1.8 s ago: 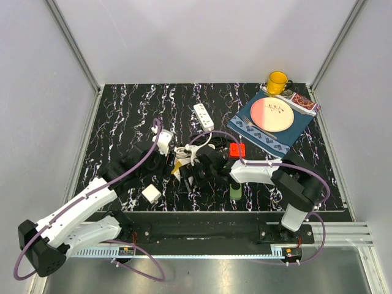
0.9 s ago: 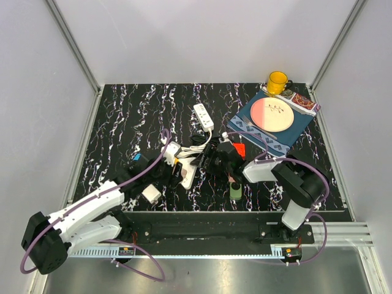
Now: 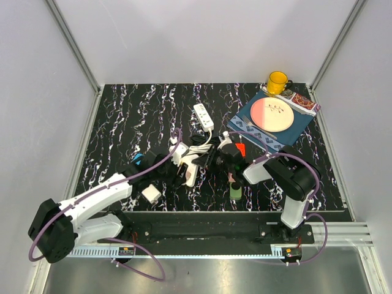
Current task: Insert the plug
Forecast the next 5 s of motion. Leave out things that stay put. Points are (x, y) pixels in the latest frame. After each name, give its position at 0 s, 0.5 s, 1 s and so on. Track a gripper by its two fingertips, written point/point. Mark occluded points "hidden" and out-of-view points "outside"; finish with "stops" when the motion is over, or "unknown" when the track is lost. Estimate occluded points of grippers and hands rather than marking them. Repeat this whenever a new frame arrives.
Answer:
beige cube adapter: (184, 175) (187, 175) (189, 175) (189, 175) (190, 175) (190, 175) (190, 175) (190, 176) (178, 159) (162, 146) (161, 146)
robot's left gripper: (177, 172)/(186, 180) (180, 174)/(189, 182) (182, 171)/(191, 178) (182, 171)/(191, 179) (183, 171)/(192, 179) (185, 170)/(195, 178) (184, 172)/(195, 178) (184, 174)/(194, 180) (172, 152)/(184, 157) (149, 145)/(161, 144) (156, 145)/(166, 144)

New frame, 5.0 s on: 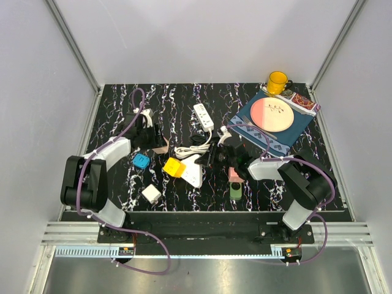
blue plug adapter: (141, 161) (141, 161) (141, 161) (141, 161) (143, 161) (149, 152) (165, 150) (186, 161) (193, 167) (192, 163) (192, 159)
beige cube adapter: (161, 146) (160, 146) (152, 144) (148, 144) (148, 144) (148, 144) (148, 144) hidden (148, 144) stops
robot's left gripper: (156, 145)/(166, 144) (153, 145)/(167, 143) (135, 141)/(154, 141) (132, 156)/(151, 157) (138, 161)/(152, 163) (142, 158)/(155, 160) (157, 145)/(169, 152) (183, 158)/(192, 171) (187, 157)/(197, 171) (185, 155)/(195, 169) (176, 149)/(192, 163)
robot's right gripper: (197, 162)/(201, 163) (197, 162)/(201, 163) (197, 162)/(201, 163) (197, 163)/(201, 164) (197, 163)/(201, 163) (198, 167)/(209, 168) (200, 153)/(214, 153) (196, 153)/(208, 152) (193, 159)/(200, 159) (193, 159)/(193, 159) (196, 158)/(196, 157)

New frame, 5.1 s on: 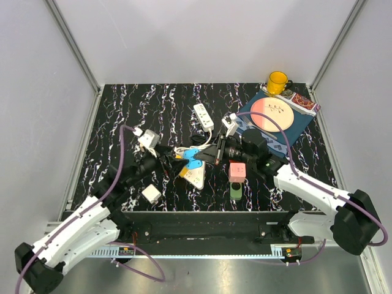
blue plug adapter: (192, 159) (192, 158) (191, 157) (188, 154) (184, 151) (183, 152) (183, 154) (183, 154) (182, 155) (175, 158) (169, 162)
robot's left gripper: (174, 148)/(189, 159) (188, 151)/(192, 156) (190, 152)/(190, 153) (184, 150)/(184, 150) (181, 147)/(181, 147) (183, 148)/(183, 149) (186, 148)/(187, 149) (188, 149)/(188, 150) (188, 150)/(188, 150) (182, 146)/(183, 146) (172, 158)/(174, 158)
robot's right gripper: (196, 157)/(196, 157) (196, 155)/(196, 155) (195, 154)/(195, 154) (193, 157)/(195, 155) (191, 158)/(191, 157) (191, 159)/(191, 159) (191, 160)/(191, 159) (190, 160)/(190, 160) (189, 161)/(189, 161) (194, 163)/(200, 160) (199, 163)/(210, 164)

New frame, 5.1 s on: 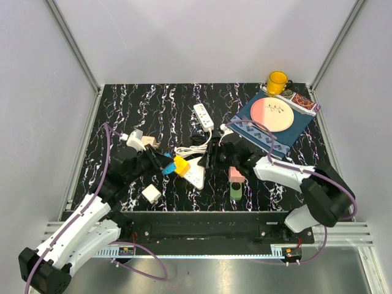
blue plug adapter: (168, 164) (165, 171) (165, 177) (170, 178) (174, 179) (177, 181) (178, 181) (180, 181) (183, 180) (185, 179) (186, 179)
yellow cube adapter: (180, 167) (177, 165) (171, 163) (169, 162) hidden hidden hidden hidden hidden hidden hidden
white triangular socket block: (194, 172) (190, 172) (183, 172) (182, 172) (182, 172) (182, 172) (182, 172) (184, 172) (186, 172) stops
robot's left gripper: (171, 160)/(173, 159) (166, 168)/(168, 167) (164, 174)/(166, 173) (174, 174)/(176, 173) (177, 179)/(179, 177) (177, 180)/(180, 179) (178, 181)/(180, 180) (178, 181)/(181, 180) (183, 180)/(186, 179) stops
robot's right gripper: (199, 163)/(210, 164) (188, 177)/(200, 178) (180, 175)/(193, 175) (217, 135)/(237, 134) (238, 145)/(260, 145) stops

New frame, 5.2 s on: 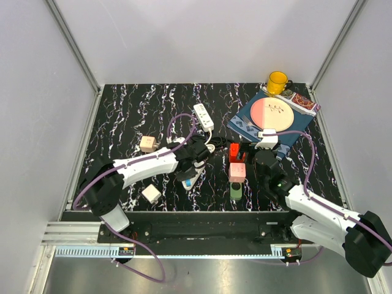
blue plug adapter: (187, 179) (189, 179) (191, 179) (191, 179) (193, 179) (189, 173) (183, 168) stops
yellow cube adapter: hidden hidden hidden hidden (180, 159) hidden hidden hidden (175, 147) hidden hidden
white triangular socket block: (189, 171) (190, 171) (190, 170) (191, 170) (192, 170) (190, 165) (187, 160) stops
robot's left gripper: (186, 179)/(189, 178) (187, 178)/(190, 177) (188, 179)/(191, 179) (186, 177)/(189, 176) (190, 178)/(192, 177) (180, 169)/(183, 168) stops
robot's right gripper: (240, 143)/(262, 144) (240, 143)/(261, 144) (239, 143)/(261, 143) (238, 143)/(260, 144) (237, 146)/(258, 146) (236, 147)/(257, 147) stops

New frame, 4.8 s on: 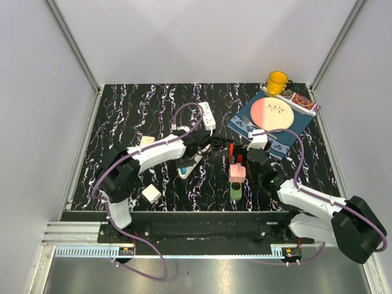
blue plug adapter: (184, 167) (186, 168) (186, 168) (185, 168) (185, 168) (181, 168) (179, 166) (183, 158) (187, 152) (191, 149) (193, 149)
robot's left gripper: (181, 167)/(184, 167) (183, 167)/(186, 167) (180, 168)/(186, 168) (181, 165)/(189, 164) (182, 167)/(185, 166) (183, 168)/(186, 167) (175, 165)/(178, 163) (177, 154)/(179, 154) (190, 147)/(191, 147) (194, 144)/(195, 144) (197, 146)/(198, 146)
robot's right gripper: (234, 149)/(255, 148) (234, 150)/(255, 148) (234, 150)/(255, 149) (233, 149)/(254, 148) (232, 149)/(253, 148) (232, 149)/(252, 148) (225, 149)/(244, 147) (206, 157)/(217, 154) (199, 154)/(203, 153) (200, 152)/(202, 151) (202, 148)/(203, 148)

